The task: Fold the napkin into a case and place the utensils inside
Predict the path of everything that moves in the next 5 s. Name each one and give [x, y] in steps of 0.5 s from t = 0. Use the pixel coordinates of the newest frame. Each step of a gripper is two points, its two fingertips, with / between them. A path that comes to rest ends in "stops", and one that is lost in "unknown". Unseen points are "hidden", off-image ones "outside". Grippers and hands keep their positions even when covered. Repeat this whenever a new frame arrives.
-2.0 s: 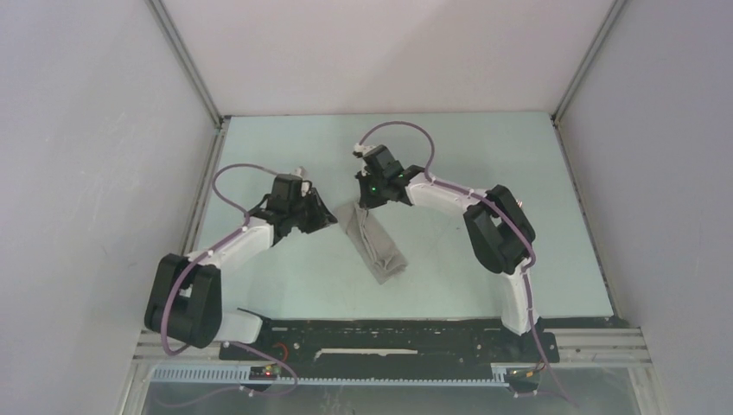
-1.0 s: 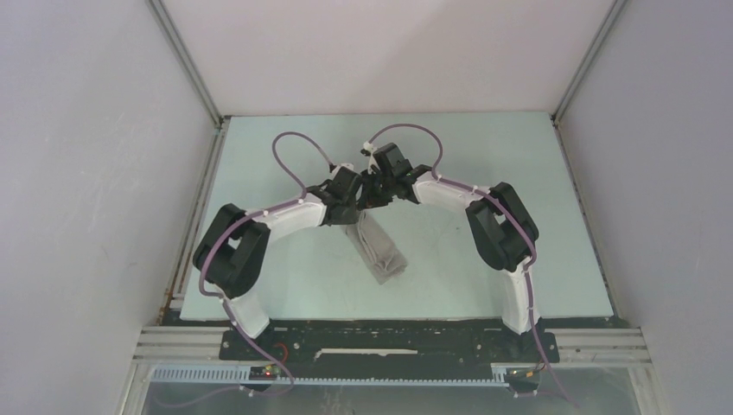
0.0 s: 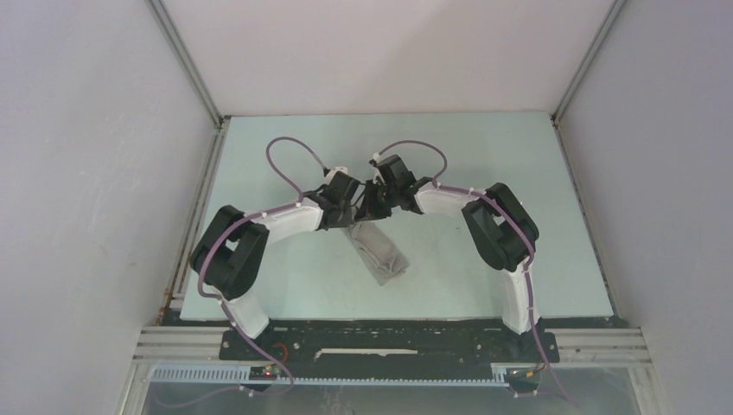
robot's right gripper: [356, 219]/[356, 219] [351, 222]/[351, 222] [350, 223]/[350, 223] [343, 224]/[343, 224] [349, 220]/[357, 222] [350, 220]/[356, 222] [341, 226]/[343, 227] [338, 217]/[338, 217] [334, 216]/[340, 219] [343, 215]/[348, 219] [343, 223]/[343, 223]

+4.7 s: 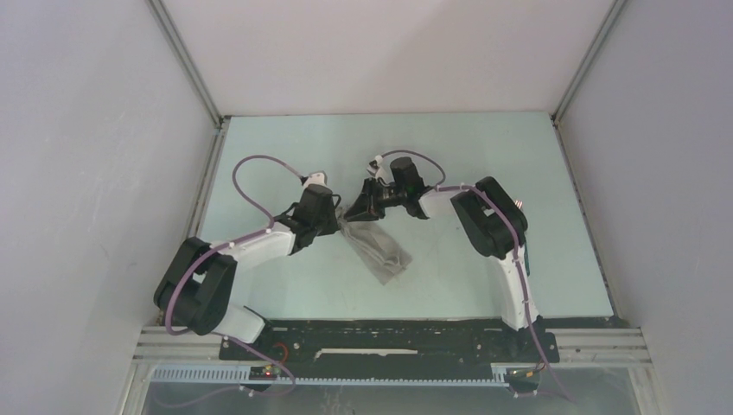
robot's left gripper: [335, 221]/[335, 221] [336, 221]/[336, 221] [335, 220]/[335, 220] [335, 220]/[335, 220] [336, 220]/[336, 220] [335, 222]/[335, 222] [320, 218]/[332, 214] [322, 234]/[323, 233] [325, 229]/[326, 229] stops

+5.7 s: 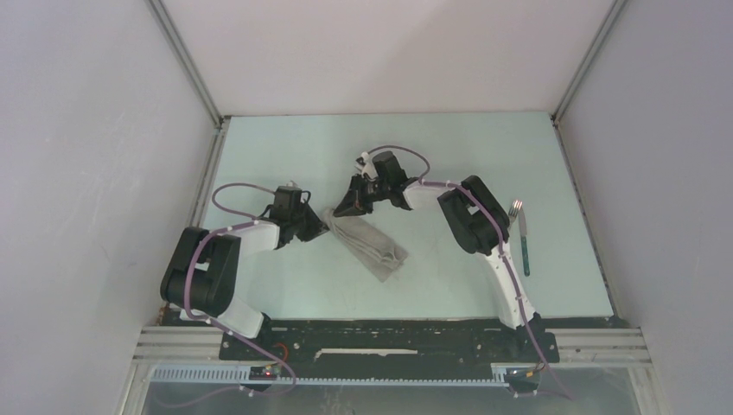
robot's left gripper: [326, 228]/[326, 228] [326, 228]/[327, 227] [327, 226]/[327, 226] [321, 228]/[326, 225] [325, 213]/[333, 210] [329, 220]/[331, 218] [330, 216]/[330, 216] [329, 213]/[329, 213] [331, 215]/[331, 215] [336, 217]/[336, 217] [336, 220]/[336, 220]

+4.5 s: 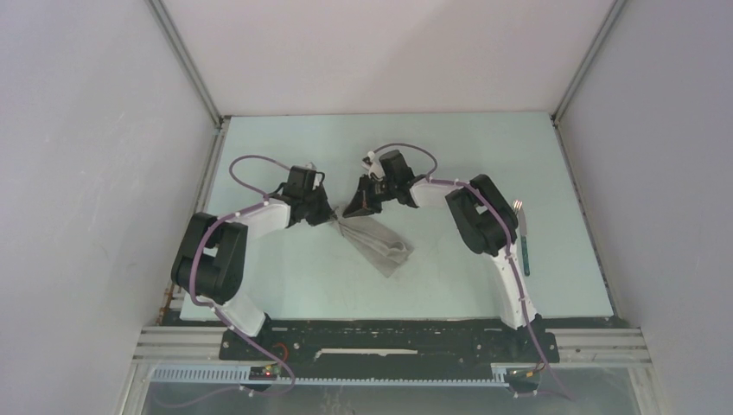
robot's left gripper: [336, 217]/[336, 217] [336, 220]/[336, 220] [340, 218]/[340, 218] [342, 219]/[342, 219] [343, 219]/[343, 219] [345, 215]/[350, 213] [341, 211]/[343, 210] [345, 221]/[345, 221] [347, 219]/[347, 219] [344, 219]/[348, 217] [362, 247]/[362, 247]
robot's right gripper: [344, 215]/[344, 215] [333, 220]/[333, 220] [335, 223]/[335, 223] [348, 212]/[348, 212] [361, 222]/[362, 222] [348, 236]/[348, 236] [374, 216]/[376, 216] [387, 238]/[399, 232] [390, 239]/[400, 231] [388, 243]/[395, 237] [388, 242]/[393, 237]

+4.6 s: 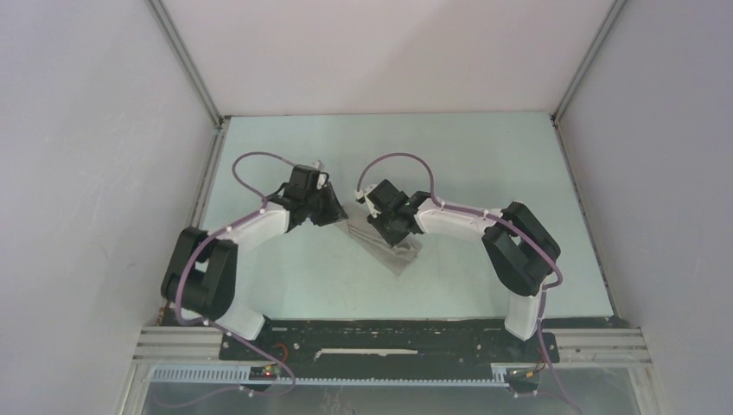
robot's left gripper: [342, 218]/[347, 217] [368, 245]/[368, 245] [371, 248]/[371, 248] [371, 249]/[371, 249] [367, 250]/[367, 250] [348, 234]/[348, 234] [356, 224]/[356, 224] [354, 224]/[354, 224] [353, 225]/[353, 225] [353, 225]/[353, 225] [349, 214]/[351, 213]
robot's right gripper: [389, 241]/[393, 238] [388, 242]/[392, 238] [388, 242]/[388, 242] [381, 251]/[381, 251] [379, 252]/[379, 252] [376, 254]/[376, 254] [376, 254]/[376, 254] [365, 233]/[374, 235] [365, 253]/[374, 257] [377, 267]/[385, 271] [364, 254]/[378, 248]

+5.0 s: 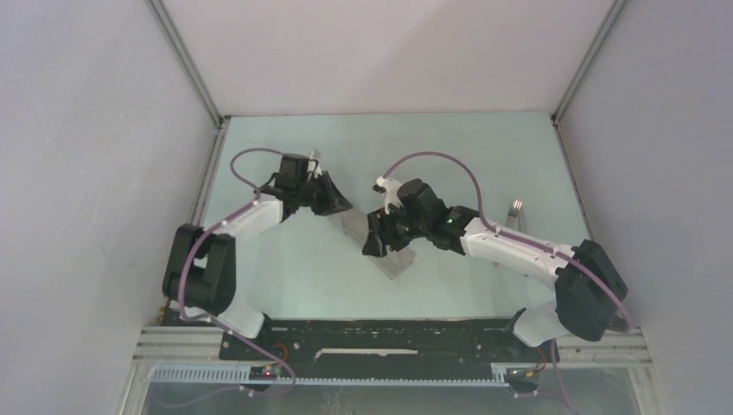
grey cloth napkin: [373, 241] [373, 241] [374, 241] [374, 240] [374, 235] [374, 228] [382, 220] [390, 215] [397, 211] stops
robot's left gripper: [348, 207]/[350, 206] [293, 204]/[299, 200] [293, 226]/[299, 223] [293, 225]/[300, 221] [288, 222]/[295, 218] [291, 222]/[298, 217] [299, 224]/[306, 219] [346, 210]/[352, 206] [393, 159]/[393, 159] [397, 173]/[397, 173] [394, 170]/[394, 170]
robot's right gripper: [364, 252]/[379, 244] [352, 245]/[365, 234] [360, 247]/[371, 236] [361, 241]/[366, 237] [363, 238]/[363, 238] [355, 217]/[355, 217] [388, 201]/[388, 201] [417, 188]/[426, 193] [386, 230]/[389, 231] [397, 240]/[400, 242] [387, 230]/[390, 232]

